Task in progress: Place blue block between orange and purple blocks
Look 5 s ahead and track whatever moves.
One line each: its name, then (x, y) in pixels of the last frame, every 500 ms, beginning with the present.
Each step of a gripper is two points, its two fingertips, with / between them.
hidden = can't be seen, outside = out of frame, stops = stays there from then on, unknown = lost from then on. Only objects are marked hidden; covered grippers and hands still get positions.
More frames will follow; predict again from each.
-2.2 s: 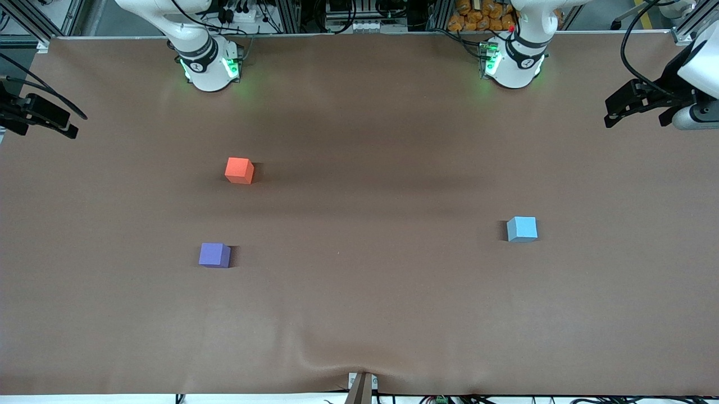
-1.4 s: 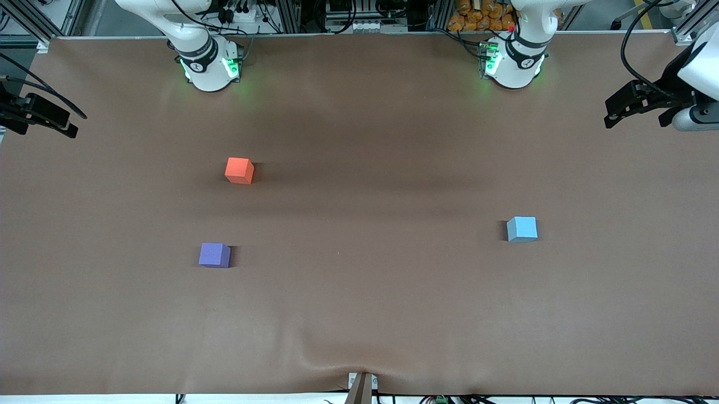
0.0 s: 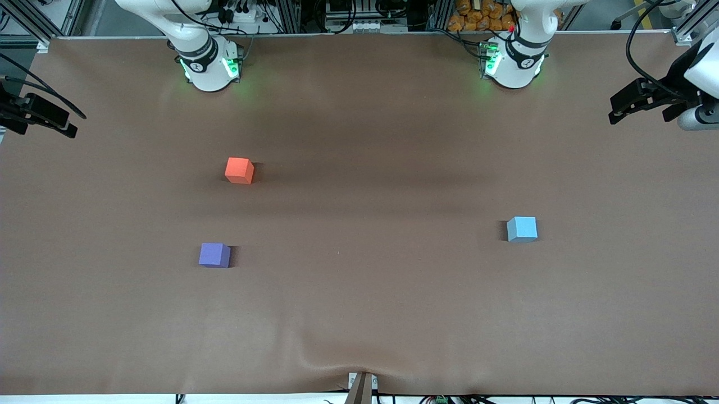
robot's left gripper: (613, 120)/(662, 117) (612, 121)/(661, 118) (609, 121)/(658, 118) (608, 122)/(657, 119) (601, 140)/(648, 137) (581, 170)/(623, 168) (553, 199)/(590, 197) (525, 220)/(557, 219) (514, 229)/(544, 229) (512, 231)/(541, 232) (510, 230)/(538, 231)

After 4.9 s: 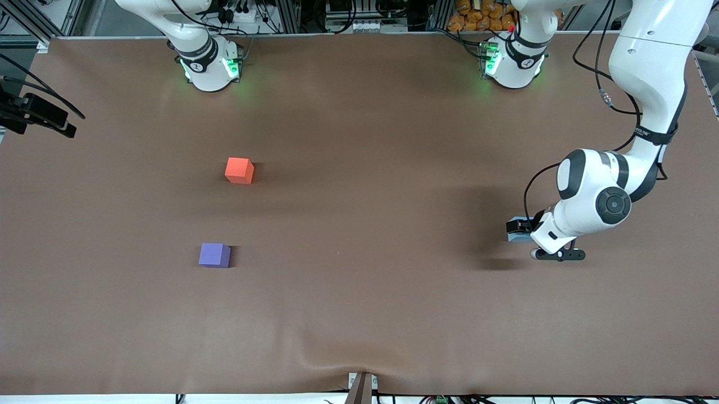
light blue block: (521, 229) (521, 229) (498, 243) hidden hidden hidden hidden (327, 202) stops
robot's left gripper: (511, 231)/(540, 231) (514, 231)/(532, 231) (489, 242)/(507, 245) (415, 232)/(433, 237) (364, 218)/(381, 224) (327, 201)/(343, 203) (313, 199)/(337, 201) (304, 196)/(336, 198) (415, 186)/(458, 181) (531, 156)/(580, 146) (596, 157)/(642, 146)
robot's right gripper: (26, 130)/(72, 133) (26, 130)/(72, 133) (26, 130)/(72, 133) (26, 130)/(72, 133) (26, 130)/(72, 133) (26, 130)/(72, 133) (26, 130)/(72, 133) (37, 138)/(82, 141) (128, 157)/(169, 154) (247, 180)/(282, 179) (301, 193)/(332, 191)

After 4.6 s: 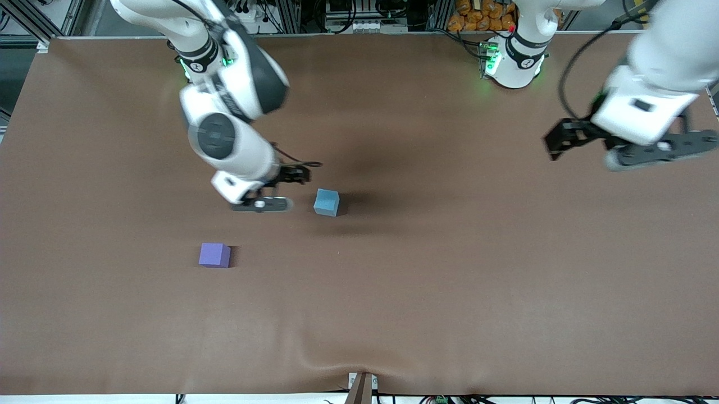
light blue block: (327, 202) (327, 202) (327, 202) (314, 204) (282, 209) (237, 214) (228, 214) stops
robot's left gripper: (554, 156)/(603, 146) (600, 157)/(646, 148) (603, 148)/(649, 142) (601, 150)/(647, 144) (590, 149)/(636, 146) (590, 148)/(635, 146) (592, 148)/(638, 146) (594, 148)/(641, 145) (598, 146)/(645, 143) (597, 143)/(644, 140) (588, 134)/(635, 133)
robot's right gripper: (267, 182)/(301, 181) (305, 194)/(336, 193) (311, 199)/(341, 200) (317, 201)/(338, 203) (272, 206)/(290, 209) (220, 215)/(236, 216) (212, 213)/(226, 214) (214, 212)/(229, 213) (216, 211)/(230, 213) (198, 211)/(228, 213) (100, 212)/(135, 216)

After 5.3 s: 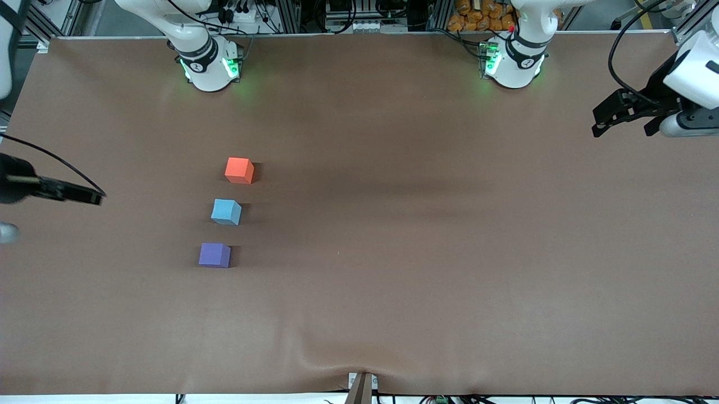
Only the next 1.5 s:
robot's left gripper: (596, 134)/(644, 132) (599, 128)/(647, 126) (599, 121)/(647, 120) (600, 120)/(648, 118)
robot's right gripper: (59, 194)/(99, 200) (14, 130)/(62, 137) (27, 129)/(74, 136) (25, 130)/(72, 136)

